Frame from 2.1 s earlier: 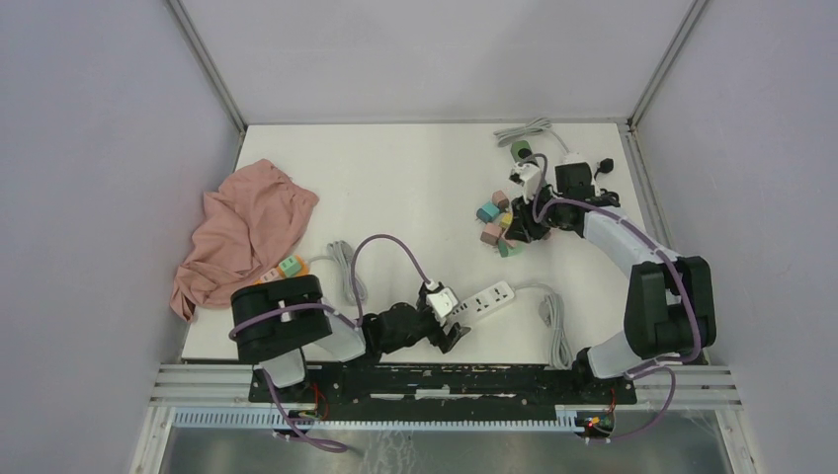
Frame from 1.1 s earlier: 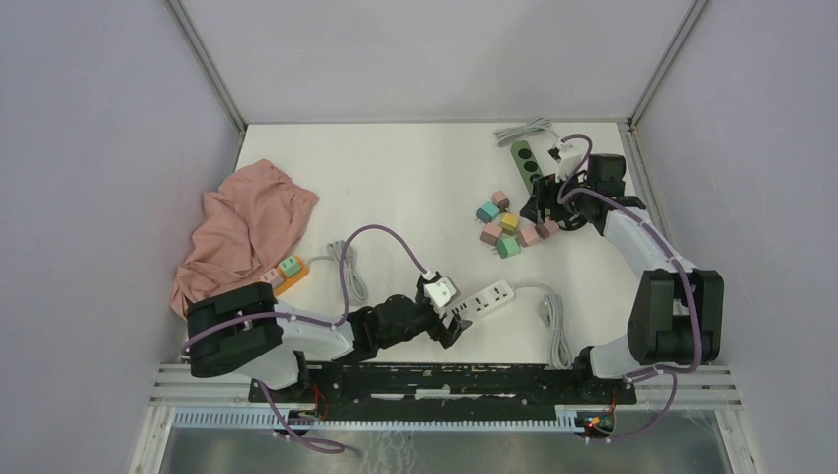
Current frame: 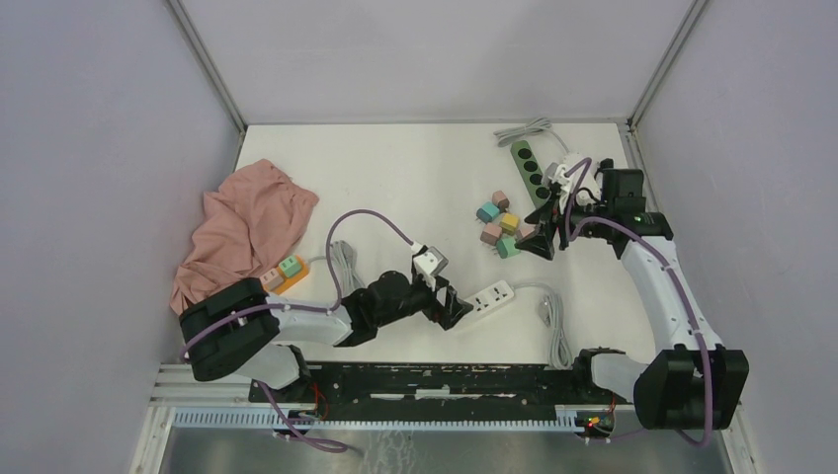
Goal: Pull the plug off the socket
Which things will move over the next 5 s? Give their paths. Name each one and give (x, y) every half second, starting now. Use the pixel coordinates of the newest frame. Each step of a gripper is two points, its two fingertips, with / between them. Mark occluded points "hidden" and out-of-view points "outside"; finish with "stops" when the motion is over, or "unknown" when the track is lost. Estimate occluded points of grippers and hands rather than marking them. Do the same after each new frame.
white power strip: (484, 301) (484, 301) (484, 301) (484, 301) hidden hidden (399, 250) (373, 231) (367, 222) (361, 207) (356, 195)
robot's left gripper: (450, 283)/(472, 305) (451, 277)/(472, 300) (465, 282)/(489, 305) (469, 299)/(482, 313) (455, 298)/(469, 313) (431, 280)/(446, 295) (391, 254)/(409, 263) (368, 239)/(387, 241) (362, 228)/(380, 227) (358, 208)/(376, 204) (343, 203)/(368, 192)

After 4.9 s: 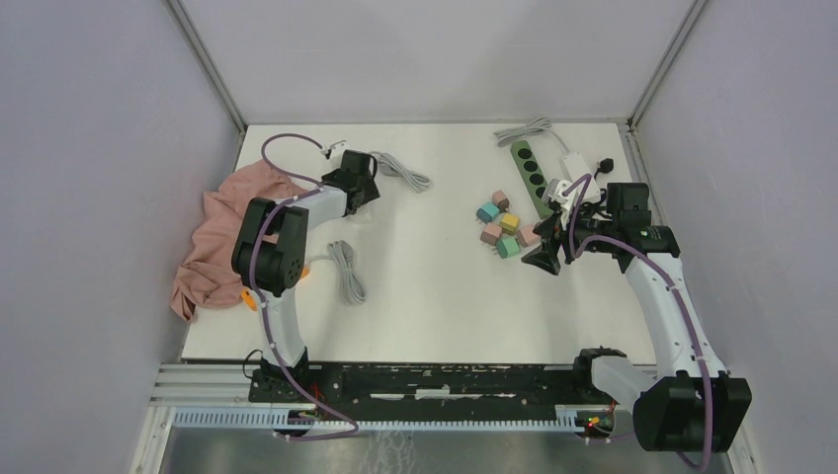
orange power strip: (276, 282) (276, 282) (276, 282) (276, 282) (276, 282) (276, 282) (276, 282) (276, 282) (301, 277) (382, 273) (422, 271)
green cube plug: hidden hidden hidden hidden (289, 266) (289, 266) (289, 266) (289, 266) (315, 268) hidden hidden
pink cube plug: hidden hidden hidden hidden (271, 278) (271, 278) (271, 278) (271, 278) (296, 274) hidden hidden
robot's left gripper: (345, 202)/(368, 193) (343, 203)/(371, 187) (356, 235)/(381, 224) (357, 264)/(378, 253) (362, 280)/(391, 267) (341, 289)/(375, 275) (328, 278)/(361, 264) (339, 278)/(350, 273) (373, 284)/(378, 283) (446, 292)/(451, 291) (489, 299)/(494, 299)

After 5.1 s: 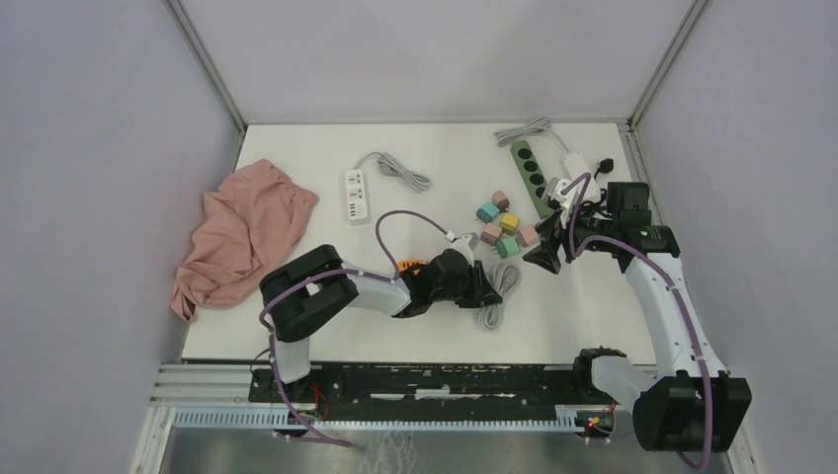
orange power strip: (432, 271) (437, 271) (437, 271) hidden (437, 271) (437, 271) (437, 271) (437, 271) (438, 271) (439, 271) (446, 282)
robot's left gripper: (496, 300)/(500, 300) (510, 300)/(526, 301) (504, 298)/(517, 304) (490, 285)/(505, 296) (459, 271)/(480, 286) (419, 260)/(446, 277) (388, 257)/(418, 271) (394, 263)/(417, 282) (403, 263)/(421, 286) (416, 262)/(427, 282) (425, 277)/(435, 300)

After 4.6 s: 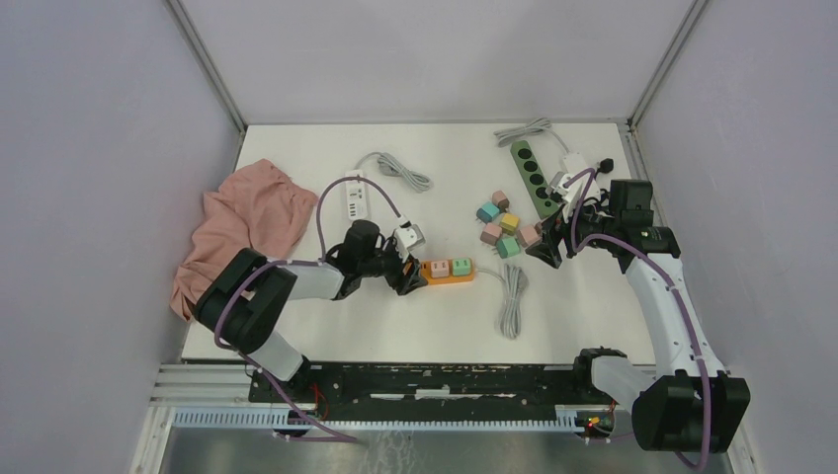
orange power strip: (440, 272) (448, 285) (449, 286) (450, 287) (456, 294) (464, 308) stops
green cube plug: (461, 266) (466, 274) (466, 274) (467, 275) (474, 284) (482, 301) stops
pink cube plug: (440, 268) (448, 280) (448, 283) (449, 285) (455, 291) (462, 306) stops
robot's left gripper: (417, 263)/(428, 283) (426, 282)/(437, 306) (426, 284)/(440, 309) (430, 285)/(439, 302) (436, 290)/(444, 308) (444, 303)/(450, 322) stops
robot's right gripper: (527, 249)/(542, 224) (526, 249)/(541, 224) (524, 252)/(538, 226) (524, 252)/(537, 226) (521, 264)/(531, 231) (500, 310)/(489, 274) (489, 313)/(480, 291) (486, 309)/(482, 298) (485, 306)/(482, 296) (487, 310)/(482, 301) (489, 302)/(486, 292)

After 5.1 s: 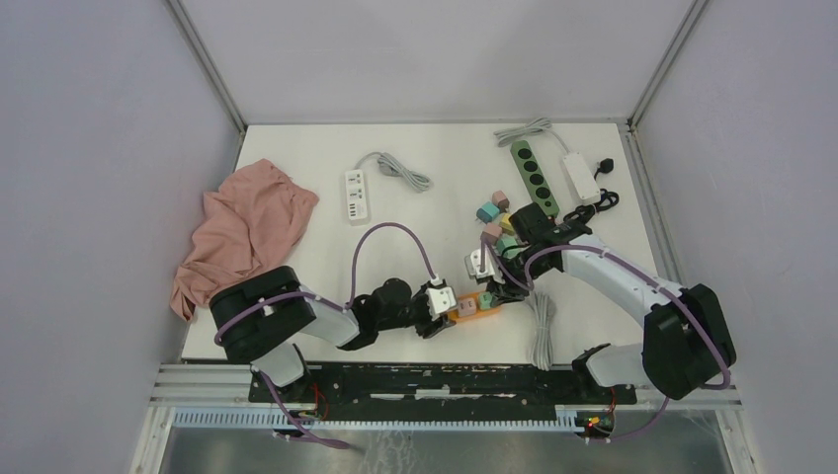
green cube plug: (487, 300) (484, 312) (495, 278) (506, 244) (512, 233) (515, 233) (515, 236) (515, 236) (515, 236) (515, 236) hidden
robot's right gripper: (491, 304)/(488, 293) (487, 316)/(483, 306) (498, 288)/(496, 277) (510, 244)/(516, 238) (516, 230)/(523, 229) (509, 225)/(527, 224) (508, 219)/(523, 212) (502, 260)/(504, 239) (499, 292)/(493, 263) (485, 308)/(477, 280) (474, 320)/(464, 293)

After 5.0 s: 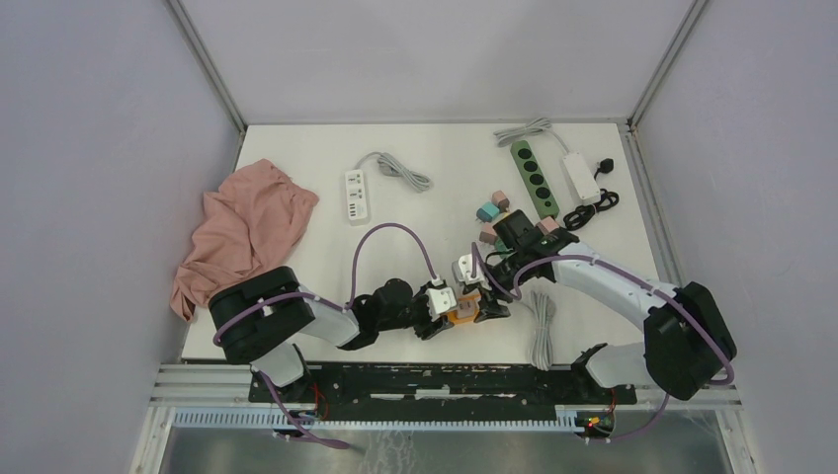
pink cube plug: (465, 308) (465, 308) (465, 308) (465, 307) (466, 306) (467, 303) (471, 304) (483, 269) (504, 248) (527, 228) (529, 221)
robot's left gripper: (447, 304)/(453, 323) (447, 304)/(453, 323) (447, 304)/(453, 324) (447, 305)/(454, 325) (450, 302)/(457, 322) (449, 305)/(456, 324) (450, 304)/(457, 324) (449, 305)/(455, 324) (446, 303)/(454, 324) (446, 294)/(456, 316) (443, 279)/(456, 303)
robot's right gripper: (474, 320)/(464, 294) (469, 319)/(461, 301) (466, 313)/(462, 303) (462, 311)/(460, 301) (469, 310)/(466, 300) (463, 307)/(461, 297) (474, 308)/(471, 298) (484, 272)/(484, 262) (530, 217)/(536, 216) (535, 215)/(541, 218) (528, 211)/(541, 216)

